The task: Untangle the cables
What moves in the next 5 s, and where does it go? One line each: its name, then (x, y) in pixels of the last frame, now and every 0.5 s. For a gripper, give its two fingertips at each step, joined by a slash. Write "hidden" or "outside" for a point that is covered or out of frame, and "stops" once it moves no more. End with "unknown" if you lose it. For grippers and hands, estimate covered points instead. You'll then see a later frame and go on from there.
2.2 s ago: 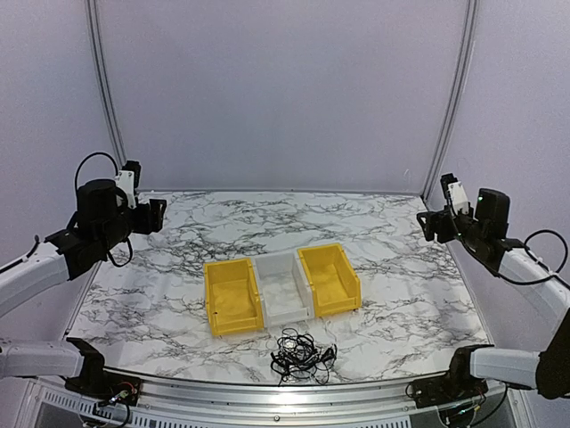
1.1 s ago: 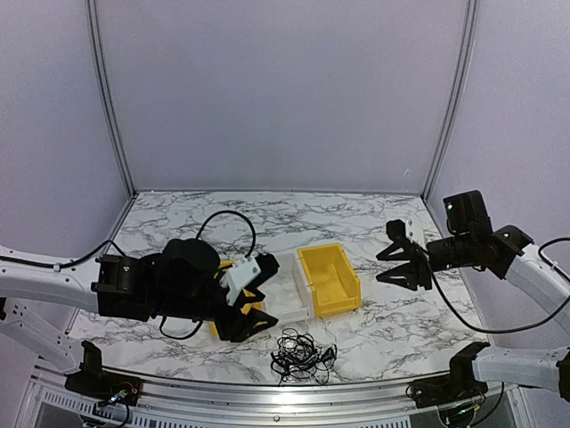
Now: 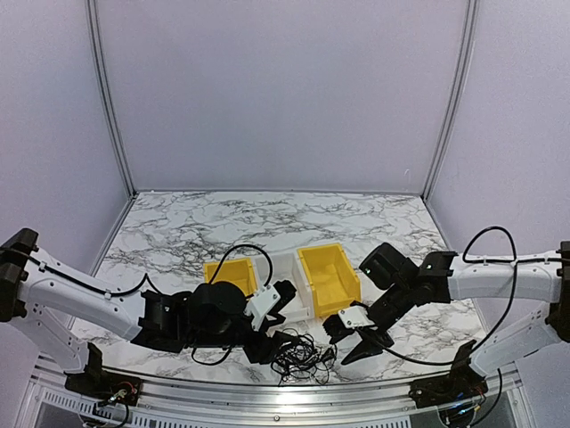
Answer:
thin black cable: (301, 355) (301, 355) (301, 351) (300, 340) (300, 337) (301, 346) (300, 346) (287, 331) (277, 317) (277, 285) (279, 237)
thin black cable: (300, 358) (300, 358) (300, 358) (296, 364) (292, 373) (291, 382) (291, 382) (288, 378) (286, 377) (296, 368) (314, 354)
thick black cable: (305, 358) (305, 358) (304, 358) (299, 363) (295, 373) (292, 386) (292, 386) (288, 381) (286, 380) (296, 373) (312, 359)
thin white cable: (295, 353) (295, 353) (295, 353) (293, 358) (292, 366) (293, 373) (293, 373) (288, 370) (284, 369) (293, 359) (308, 342)
robot's left gripper: (284, 321)/(298, 342) (279, 324)/(294, 345) (284, 329)/(298, 355) (299, 307)/(316, 331) (308, 295)/(325, 317) (311, 267)/(328, 287) (320, 269)/(320, 270) (286, 239)/(286, 239) (268, 221)/(268, 221) (261, 168)/(262, 168) (239, 61)/(239, 61)
robot's right gripper: (343, 363)/(332, 344) (335, 362)/(329, 353) (320, 326)/(320, 326) (319, 271)/(319, 271) (318, 241)/(318, 241) (313, 251)/(313, 251) (311, 252)/(310, 252) (324, 301)/(311, 272) (301, 371)/(286, 347) (292, 368)/(287, 357) (314, 346)/(314, 346)

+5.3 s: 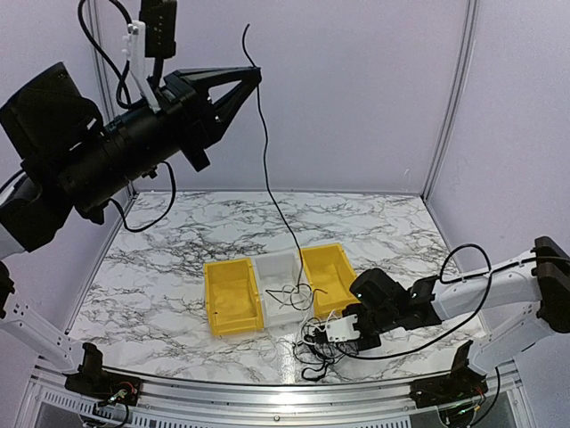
thin black cable: (280, 211) (293, 236) (306, 261) (312, 284) (287, 293) (261, 299) (251, 295) (245, 281) (231, 228) (232, 197) (129, 152)
thin black cable: (323, 346) (340, 341) (357, 335) (370, 331) (370, 332) (370, 331) (370, 331) (370, 331) (371, 330) (372, 329) (375, 327)
thick black cable: (321, 352) (336, 346) (352, 340) (365, 335) (365, 336) (365, 335) (365, 335) (365, 335) (366, 335) (368, 335) (371, 332)
thin white cable: (316, 333) (329, 333) (343, 333) (352, 334) (347, 337) (344, 337) (344, 337) (344, 337) (346, 334) (352, 331) (353, 328)
robot's left gripper: (259, 73)/(259, 74) (256, 30)/(256, 30) (281, 71)/(282, 72) (310, 183)/(310, 184) (255, 193)/(255, 194) (216, 216)/(216, 216) (196, 210)/(196, 210) (187, 194)/(187, 194) (123, 69)/(123, 69) (150, 36)/(150, 36) outside
robot's right gripper: (339, 335)/(338, 334) (377, 325)/(377, 324) (371, 298)/(368, 272) (333, 312)/(325, 289) (312, 332)/(308, 317) (296, 340)/(294, 330) (296, 349)/(293, 334) (303, 348)/(303, 347) (325, 343)/(325, 343) (336, 339)/(336, 339) (343, 332)/(343, 332)

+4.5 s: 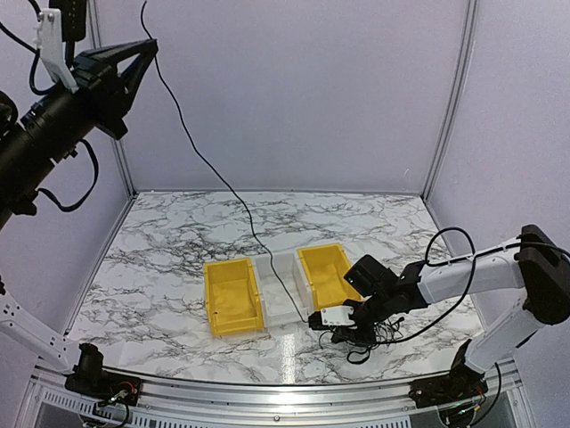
thin black cable: (239, 201) (136, 155) (192, 164) (187, 191) (188, 202) (205, 204) (215, 210) (227, 242) (230, 272) (227, 290) (231, 294)
robot's left gripper: (154, 43)/(154, 44) outside (144, 22)/(144, 22) (181, 66)/(181, 66) (181, 63)/(182, 64) (194, 72)/(194, 72) (202, 95)/(202, 95) (227, 151)/(227, 151) (218, 220)/(219, 220) (220, 251)/(220, 251) (247, 266)/(247, 266)
robot's right gripper: (336, 339)/(336, 339) (343, 332)/(343, 332) (347, 325)/(346, 308) (334, 302)/(333, 282) (332, 311)/(332, 292) stops

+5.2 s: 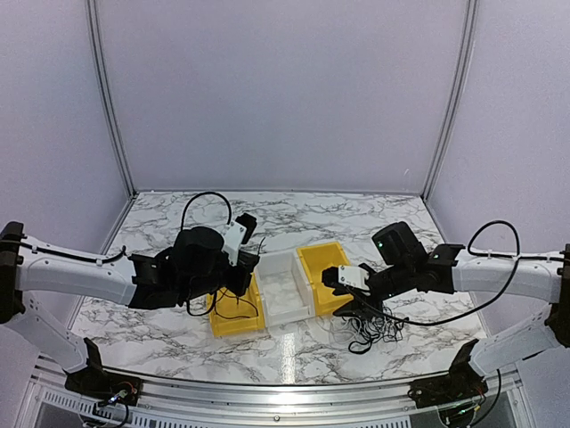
robot's left gripper: (256, 259)/(257, 259) (242, 279)/(242, 279) (236, 279)/(236, 279) (237, 289)/(238, 289) (229, 276)/(240, 278) (216, 263)/(233, 267) (210, 239)/(233, 243) (287, 263)/(307, 272) (311, 267)/(330, 274) (319, 271)/(338, 278) (343, 286)/(361, 298)
robot's right gripper: (335, 313)/(336, 294) (335, 313)/(336, 294) (335, 313)/(335, 294) (335, 313)/(335, 294) (339, 311)/(339, 290) (353, 299)/(355, 278) (385, 291)/(388, 274) (390, 316)/(392, 296) (388, 317)/(389, 295) (388, 305)/(388, 305) (381, 270)/(381, 270)

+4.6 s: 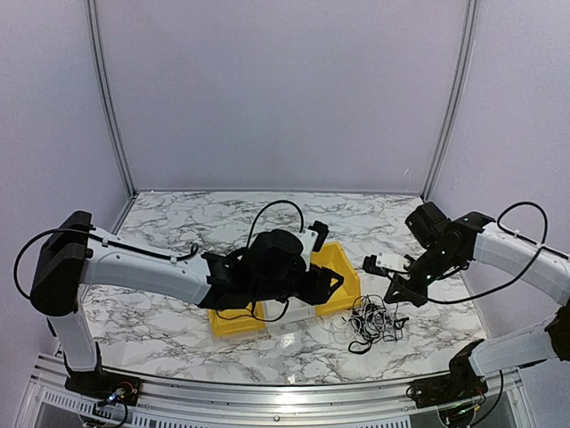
thin black cable: (377, 322) (377, 316) (378, 310) (379, 271) (394, 211) (413, 182) (427, 169) (426, 172) (415, 183) (380, 220) (369, 234)
robot's left gripper: (324, 274)/(342, 281) (349, 285)/(366, 299) (368, 275)/(382, 281) (379, 297)/(386, 301) (377, 313)/(379, 315) (377, 317)/(378, 318) (379, 314)/(380, 315) (381, 309)/(385, 312) (352, 323)/(366, 336) (343, 268)/(369, 291) (350, 193)/(374, 204)
robot's right gripper: (387, 300)/(387, 300) (381, 267)/(381, 267) (379, 268)/(379, 268) (389, 206)/(389, 206) (427, 86)/(427, 86) outside outside outside (450, 19)/(450, 19) (410, 121)/(410, 121) (401, 140)/(401, 140)

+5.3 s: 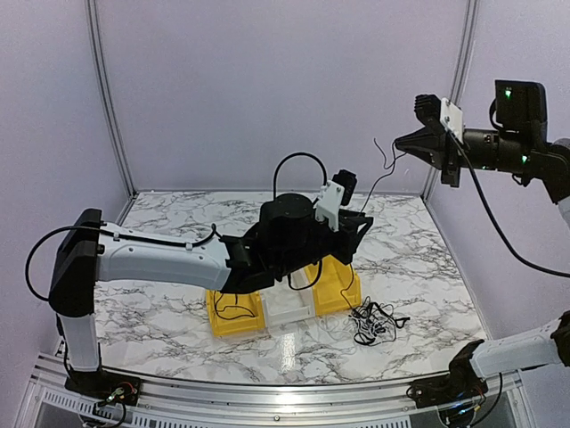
thin black cable: (366, 235) (352, 245) (341, 244) (318, 236) (292, 205) (247, 147) (151, 135) (188, 141) (289, 183) (286, 162) (292, 162)
robot's left gripper: (363, 217)/(370, 221) (350, 201)/(350, 201) (314, 180)/(314, 180) (286, 163)/(286, 163) (248, 113)/(248, 113) (179, 2)/(179, 2) outside (165, 20)/(165, 20) (270, 61)/(271, 61) (279, 51)/(279, 51) (268, 47)/(268, 47)
robot's right gripper: (396, 144)/(396, 144) (378, 211)/(386, 176) (380, 305)/(383, 273) (369, 328)/(367, 301) (363, 328)/(362, 317) (363, 327)/(362, 314) (367, 323)/(368, 310) (379, 268)/(382, 243) (344, 205)/(345, 178) (314, 204)/(310, 177) (287, 240)/(282, 215)

